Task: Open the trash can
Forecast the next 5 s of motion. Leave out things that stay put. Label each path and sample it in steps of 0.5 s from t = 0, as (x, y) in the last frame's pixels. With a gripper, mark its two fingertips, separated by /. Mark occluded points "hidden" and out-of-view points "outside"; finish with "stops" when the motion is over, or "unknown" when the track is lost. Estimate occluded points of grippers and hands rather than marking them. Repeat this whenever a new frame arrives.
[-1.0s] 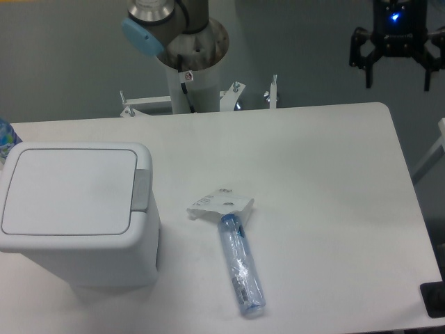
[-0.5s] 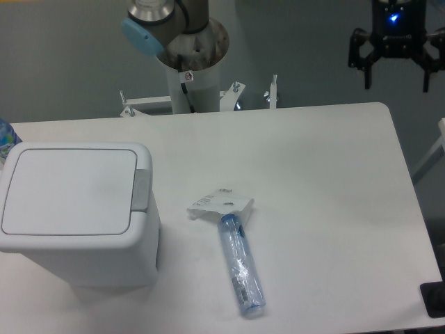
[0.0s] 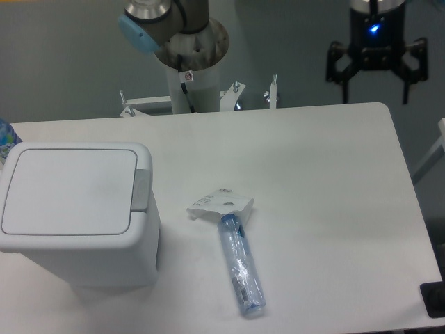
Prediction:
white trash can lid: (70, 191) (70, 191) (70, 191) (70, 191) (70, 191) (70, 191) (70, 191) (70, 191) (70, 191) (60, 186) (23, 170)
gripper: (405, 99)/(350, 99) (346, 127)/(292, 131) (273, 154)/(220, 156) (236, 177)/(183, 178) (221, 186)/(168, 187) (204, 191)/(152, 193) (200, 194)/(148, 196) (197, 195)/(145, 196) (197, 196)/(145, 197) stops

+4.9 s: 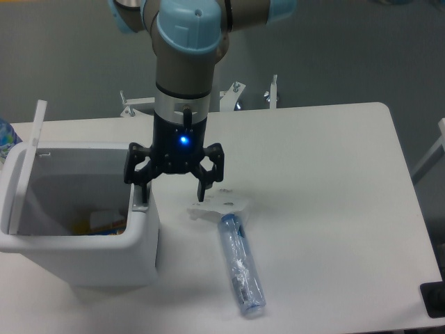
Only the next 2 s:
white trash can lid: (26, 169) (10, 174) stops
gripper: (199, 198)/(147, 200) (210, 195)/(154, 197) (311, 166)/(254, 180) (385, 141)/(327, 157) (407, 115)/(349, 117)

